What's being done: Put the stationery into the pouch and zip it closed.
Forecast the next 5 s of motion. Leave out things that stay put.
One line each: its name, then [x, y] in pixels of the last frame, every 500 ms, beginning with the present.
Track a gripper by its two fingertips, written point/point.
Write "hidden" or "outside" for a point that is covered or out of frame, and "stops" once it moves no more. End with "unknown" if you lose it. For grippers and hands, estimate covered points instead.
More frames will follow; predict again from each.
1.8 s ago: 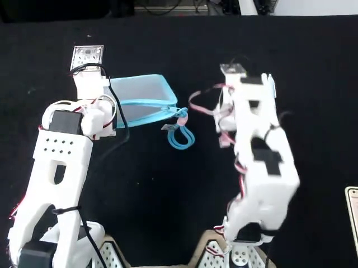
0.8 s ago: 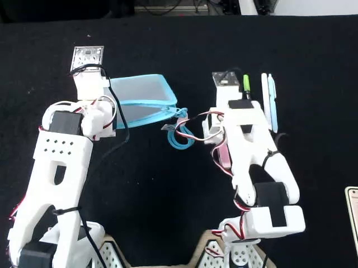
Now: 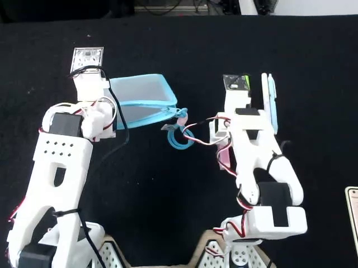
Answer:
pink highlighter: [224, 146] [223, 154] [223, 156] [220, 157] [214, 157] [212, 157] [215, 147] [200, 126] [157, 114] [146, 111] [143, 111]
right gripper: [218, 130]/[232, 129] [218, 137]/[229, 137] [217, 144]/[231, 144] [215, 146]/[229, 145] [209, 142]/[221, 141] [207, 140]/[219, 139] [210, 130]/[222, 128] [193, 114]/[207, 110] [147, 107]/[161, 99] [135, 106]/[148, 97] [134, 105]/[145, 97]

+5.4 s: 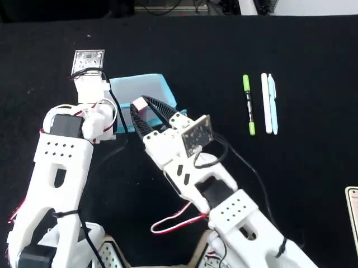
pink highlighter: [142, 111] [146, 119] [147, 123] [143, 112] [144, 121] [140, 118] [127, 104] [122, 97] stops
right gripper: [132, 104]/[143, 96] [141, 118]/[153, 110] [145, 125]/[157, 116] [141, 113]/[154, 104] [142, 123]/[154, 114] [138, 119]/[150, 112] [139, 139]/[159, 125] [163, 129]/[180, 121] [221, 109]/[234, 108] [250, 90]/[264, 91] [246, 81]/[260, 82]

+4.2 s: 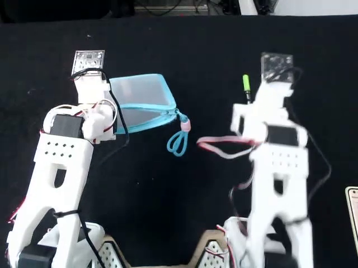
green and black marker: [249, 105] [249, 105] [249, 105] hidden hidden [235, 142] [225, 165] [225, 176] [220, 183] stops
right gripper: [249, 103]/[262, 103] [251, 82]/[266, 83] [243, 80]/[256, 81] [242, 84]/[253, 84] [240, 93]/[249, 94] [227, 116]/[236, 115] [215, 139]/[224, 137] [215, 150]/[224, 148] [213, 151]/[227, 147] [204, 155]/[220, 150] [205, 155]/[219, 150]

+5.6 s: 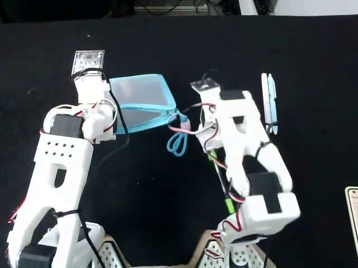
green and black marker: [221, 181] [222, 176] [221, 174] [224, 168] [230, 149] [190, 130] [156, 115] [149, 119] [141, 121] [128, 110] [131, 110]
right gripper: [206, 155]/[219, 151] [207, 151]/[216, 148] [206, 147]/[215, 143] [213, 138]/[223, 135] [227, 109]/[239, 108] [186, 105]/[200, 99] [152, 103]/[167, 93] [146, 115]/[158, 105] [141, 127]/[152, 117] [153, 133]/[178, 115] [202, 125]/[223, 117]

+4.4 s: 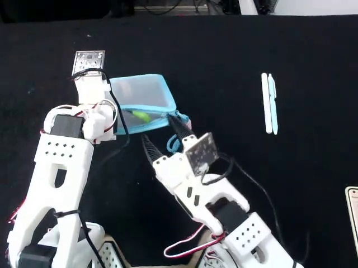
white pen: [266, 103] [266, 103] [266, 103] [266, 103] [266, 103] [259, 105] [248, 107] [248, 107] [247, 108] [244, 111] [240, 119]
light blue pen: [273, 104] [273, 104] [273, 104] [273, 104] [272, 104] [266, 108] [258, 114] hidden hidden [255, 114] [254, 114]
right gripper: [143, 135]/[169, 115] [193, 126]/[214, 117] [242, 118]/[259, 118] [263, 111]/[277, 116] [265, 105]/[278, 110] [262, 106]/[272, 109] [253, 106]/[263, 109] [248, 95]/[261, 97] [243, 90]/[257, 91] [241, 93]/[251, 94] [236, 100]/[245, 101]

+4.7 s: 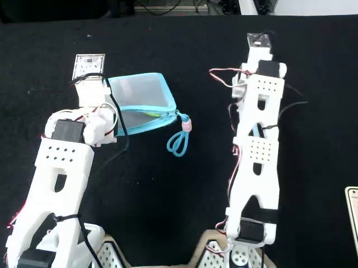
white pen: [243, 112] [238, 125] [233, 138] [233, 146] [233, 147] [231, 146] [228, 147] [226, 149] [225, 151] [221, 161] [217, 165]
right gripper: [240, 94]/[248, 95] [234, 104]/[243, 104] [228, 114]/[237, 114] [226, 123]/[235, 122] [225, 122]/[234, 121] [221, 121]/[230, 119] [216, 123]/[227, 120] [215, 126]/[224, 123] [213, 129]/[222, 126] [207, 140]/[216, 136] [202, 146]/[211, 141]

